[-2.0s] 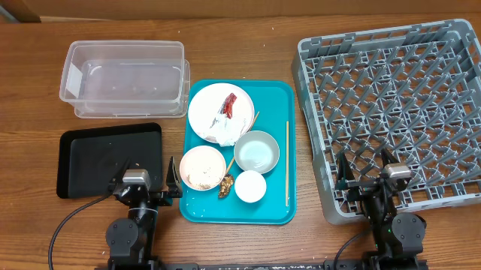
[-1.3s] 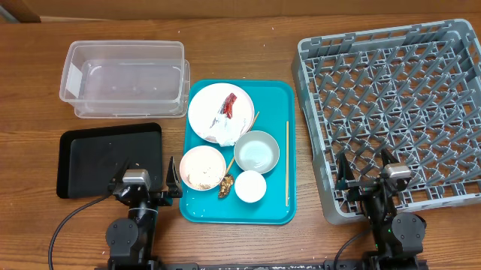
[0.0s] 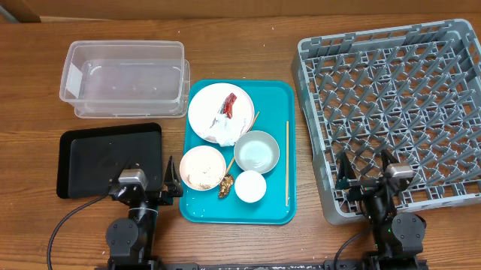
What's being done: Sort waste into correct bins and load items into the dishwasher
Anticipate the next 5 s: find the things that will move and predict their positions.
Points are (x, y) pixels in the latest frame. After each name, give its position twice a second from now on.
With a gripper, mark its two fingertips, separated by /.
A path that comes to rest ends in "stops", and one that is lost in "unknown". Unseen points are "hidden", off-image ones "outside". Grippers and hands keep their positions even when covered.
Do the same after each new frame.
red wrapper: (228, 105) (228, 105) (228, 105) (229, 105) (230, 104) (231, 104) (188, 74) (146, 47) (148, 58) (151, 68) (152, 74)
crumpled white napkin: (226, 127) (226, 127) (226, 127) (226, 126) (225, 126) (225, 125) (189, 100) (154, 78) (154, 83) (154, 89) (154, 92)
robot's left gripper: (133, 160)/(171, 158) (136, 150)/(175, 148) (146, 136)/(183, 130) (154, 113)/(191, 108) (205, 109)/(238, 116) (220, 123)/(221, 123) (197, 74)/(197, 74) (129, 66)/(163, 61) (183, 85)/(214, 85) (208, 117)/(232, 119) (204, 118)/(226, 121)
robot's right gripper: (344, 153)/(382, 150) (350, 147)/(386, 150) (347, 137)/(386, 144) (345, 143)/(386, 147) stops

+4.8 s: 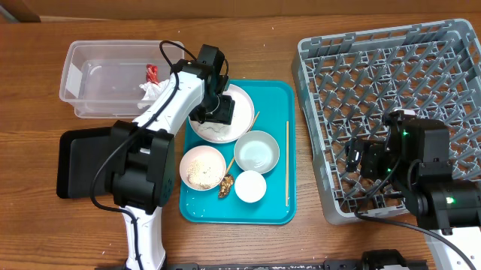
crumpled white napkin: (216, 129) (215, 129) (213, 129) (214, 113) (189, 50) hidden hidden hidden (143, 89) stops
robot's left gripper: (209, 119)/(229, 121) (203, 119)/(225, 122) (207, 124)/(220, 126) (211, 125)/(211, 125) (169, 66)/(169, 66) (138, 79)/(160, 76) (148, 117)/(173, 112) (170, 128)/(199, 127) (205, 163)/(223, 164) (212, 172)/(228, 174) (220, 177)/(225, 178)

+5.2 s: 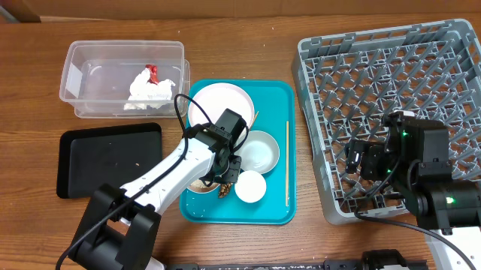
pink bowl: (202, 171) (196, 168) (165, 157) (149, 146) (140, 142) (131, 140) (130, 139) (130, 139) (132, 140) (144, 141) (178, 150)
rice leftovers: (202, 175) (196, 173) (165, 161) (144, 155) (131, 164) stops
robot's left gripper: (223, 177)/(224, 177) (216, 172)/(216, 172) (182, 150)/(182, 150) (157, 137)/(157, 137) (137, 134)/(137, 133) (123, 132)/(123, 132) (123, 131)/(123, 131) (123, 130)/(123, 130) (124, 132)/(124, 132) (125, 131)/(125, 130) (174, 143)/(174, 143)

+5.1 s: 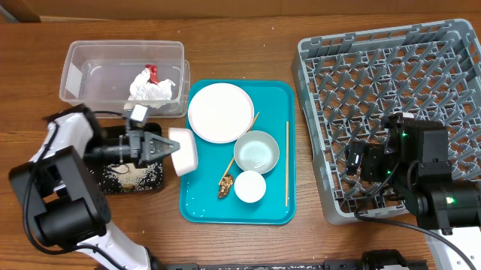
pink bowl: (183, 151) (192, 150) (201, 149) (204, 153) (206, 159) stops
white cup: (250, 187) (250, 187) (250, 187) (250, 187) (250, 187) (252, 187) (255, 187) (266, 145) (281, 119) (292, 127) (292, 128)
robot's left gripper: (179, 145)/(179, 145) (196, 146)/(196, 146) (222, 153)/(223, 153) (220, 162)/(220, 162) (215, 164)/(235, 168) (233, 174)/(248, 179) (240, 181)/(240, 181) (250, 128)/(250, 128) (265, 118)/(265, 118) (275, 124)/(275, 124) (275, 124)/(275, 124)
robot's right gripper: (346, 150)/(387, 154) (346, 150)/(387, 154) (344, 150)/(385, 154) (344, 150)/(385, 154) (344, 151)/(385, 155) (344, 151)/(385, 155) (344, 152)/(385, 156) (356, 128)/(394, 138) (311, 140)/(321, 124) (315, 144)/(314, 123) (302, 152)/(300, 129)

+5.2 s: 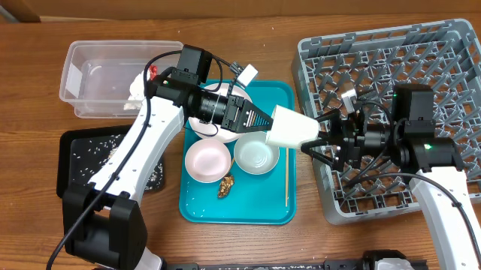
white cup: (292, 128) (292, 127) (293, 121) (381, 105) (451, 136) (458, 149) (456, 155) stops
grey bowl: (256, 152) (256, 152) (256, 152) (256, 152) (256, 152) (256, 152) (256, 152) (256, 152) (256, 152) (259, 147) (267, 134)
robot's left gripper: (275, 124)/(275, 124) (275, 124)/(275, 124) (260, 133)/(266, 133) (188, 130)/(201, 128) (181, 124)/(196, 123) (181, 124)/(196, 123) (180, 124)/(197, 123) (179, 126)/(197, 124) (173, 128)/(194, 126) (149, 136)/(173, 129) (149, 135)/(173, 129)
robot's right gripper: (301, 148)/(300, 128) (300, 142)/(301, 125) (300, 132)/(309, 123) (380, 113)/(403, 121) (463, 130)/outside (457, 139)/(478, 159) (447, 131)/(476, 160) (373, 102)/(398, 117) (279, 128)/(308, 125) (269, 149)/(292, 149) (283, 161)/(285, 161)

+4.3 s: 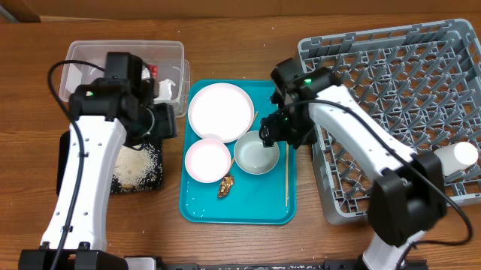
grey bowl: (256, 152) (264, 139) (272, 126) (353, 45) hidden hidden hidden hidden (425, 95) stops
robot's left gripper: (154, 135)/(177, 129) (149, 135)/(173, 129) (149, 135)/(173, 129) (148, 133)/(173, 127) (148, 133)/(173, 127) (148, 135)/(174, 128) (149, 134)/(174, 128) (149, 134)/(174, 128) (148, 134)/(176, 127) (147, 135)/(176, 127) (138, 138)/(169, 129)
robot's right gripper: (266, 146)/(293, 144) (278, 161)/(289, 161) (290, 147)/(290, 147) (399, 55)/(399, 55) outside outside (470, 96)/(470, 96) (432, 108)/(440, 111) (402, 75)/(429, 92) (282, 110)/(309, 113) (234, 150)/(258, 146)

